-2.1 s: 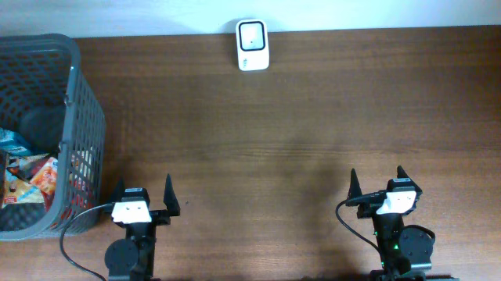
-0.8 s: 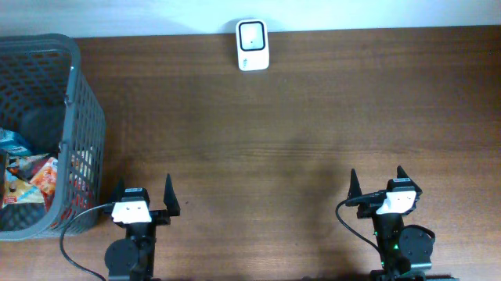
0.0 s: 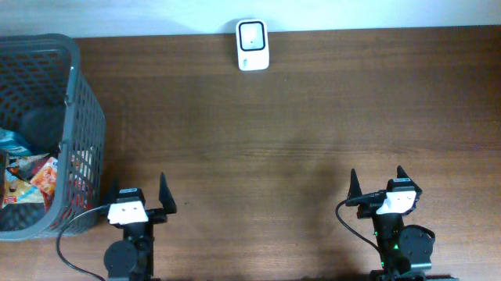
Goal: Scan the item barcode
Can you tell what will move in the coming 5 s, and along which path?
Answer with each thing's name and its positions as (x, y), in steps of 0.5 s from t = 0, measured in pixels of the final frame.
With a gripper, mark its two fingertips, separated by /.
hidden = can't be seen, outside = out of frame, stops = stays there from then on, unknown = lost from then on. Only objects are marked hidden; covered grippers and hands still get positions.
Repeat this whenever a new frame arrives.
robot's left gripper: (118, 181)/(161, 175) (138, 170)/(190, 190) (122, 153)/(185, 193) (106, 80)/(162, 93) outside/(27, 19) outside/(6, 80) (18, 163)/(56, 135) (42, 176)/(76, 151) (44, 176)/(73, 151) (54, 183)/(73, 154) (56, 169)/(56, 169)

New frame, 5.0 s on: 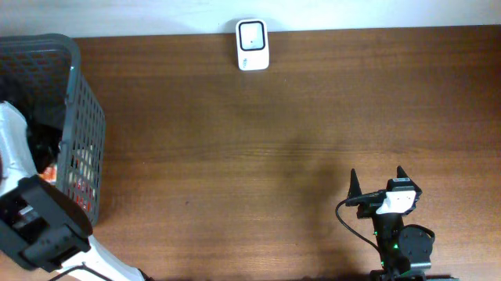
small orange tissue pack: (48, 173) (139, 158) (229, 143) (320, 129) stops
black and red snack packet: hidden hidden hidden (36, 165) (36, 165) (36, 165) hidden (43, 165) hidden (70, 116) (191, 69)
large yellow snack bag: hidden hidden hidden (33, 184) (33, 184) (33, 184) hidden (38, 184) (40, 180) (44, 170) (44, 172)
teal Listerine bottle: hidden hidden hidden (9, 142) (9, 142) (9, 142) hidden hidden hidden (31, 121) (31, 121)
robot's left gripper: (56, 169)/(56, 169) (27, 57)/(27, 57) (275, 78)/(275, 78) (298, 114)/(329, 120) (128, 57)/(180, 47) (16, 147)/(51, 111) (55, 163)/(71, 127) (39, 176)/(54, 140) (57, 167)/(61, 159) (28, 106)/(29, 105) (218, 57)/(219, 57)

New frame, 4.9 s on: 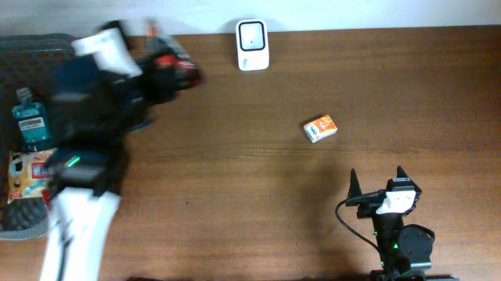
black and red snack packet: (174, 59) (259, 108) (294, 127) (294, 127) (294, 127) (294, 127) (294, 127) (294, 127) (296, 125) stops
large yellow snack bag: (44, 172) (44, 172) (44, 172) (44, 172) (44, 172) (42, 158) (74, 99) (228, 80) (247, 108) (265, 136) (265, 136)
teal Listerine bottle: (31, 121) (31, 121) (31, 121) (31, 121) (31, 121) (33, 126) (41, 145) stops
robot's left gripper: (165, 53)/(166, 52) (286, 108)/(301, 110) (152, 39)/(183, 40) (10, 146)/(30, 117) (63, 173)/(82, 150) (56, 146)/(56, 146) (36, 85)/(36, 85) (249, 88)/(249, 88) (261, 116)/(286, 128) (11, 117)/(57, 86) (41, 193)/(59, 155)

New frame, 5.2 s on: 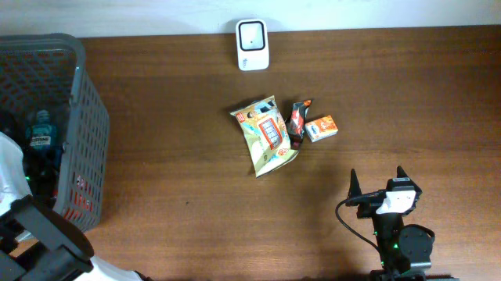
red candy pouch: (64, 201) (65, 199) (48, 157) (57, 99) (146, 101) (235, 102) (286, 101) (283, 97) stops
robot's left gripper: (62, 208)/(72, 170) (78, 209)/(82, 182) (57, 162)/(57, 162) (92, 47)/(92, 47) (290, 89)/(290, 89) (234, 29)/(278, 40) outside/(11, 64) (1, 114)/(46, 107) (27, 140)/(65, 136) (51, 152)/(85, 147) (46, 155)/(81, 150)

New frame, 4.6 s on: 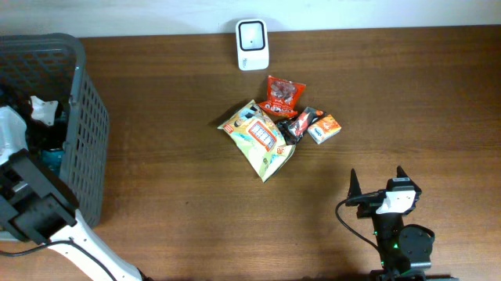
teal Listerine bottle: (49, 147) (49, 147) (44, 131) (53, 69) (232, 61) (265, 120) stops
robot's left gripper: (52, 152)/(86, 147) (48, 155)/(81, 150) (53, 148)/(75, 143) (3, 41)/(33, 38) (225, 61)/(249, 69) (256, 113)/(283, 124) (166, 38)/(214, 45) (49, 97)/(93, 67) stops
robot's right gripper: (355, 169)/(397, 166) (355, 169)/(397, 166) (355, 169)/(397, 166) (355, 169)/(397, 166) (355, 169)/(397, 166) (355, 169)/(397, 166) (355, 169)/(397, 166) (355, 169)/(397, 166) (340, 187)/(381, 157) (312, 83)/(336, 71) (250, 98)/(285, 109)

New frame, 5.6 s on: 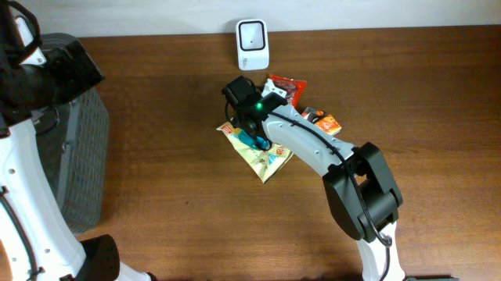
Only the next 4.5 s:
teal Listerine bottle: (263, 122) (263, 122) (257, 77) (250, 33) (285, 31) (472, 87) (496, 142) stops
robot's right gripper: (247, 118)/(277, 130) (251, 120)/(274, 128) (237, 74)/(259, 74) (243, 31)/(262, 37) (282, 25)/(298, 35) (482, 79)/(493, 98) outside (462, 46)/(480, 74) (273, 84)/(304, 88) (281, 108)/(299, 110)

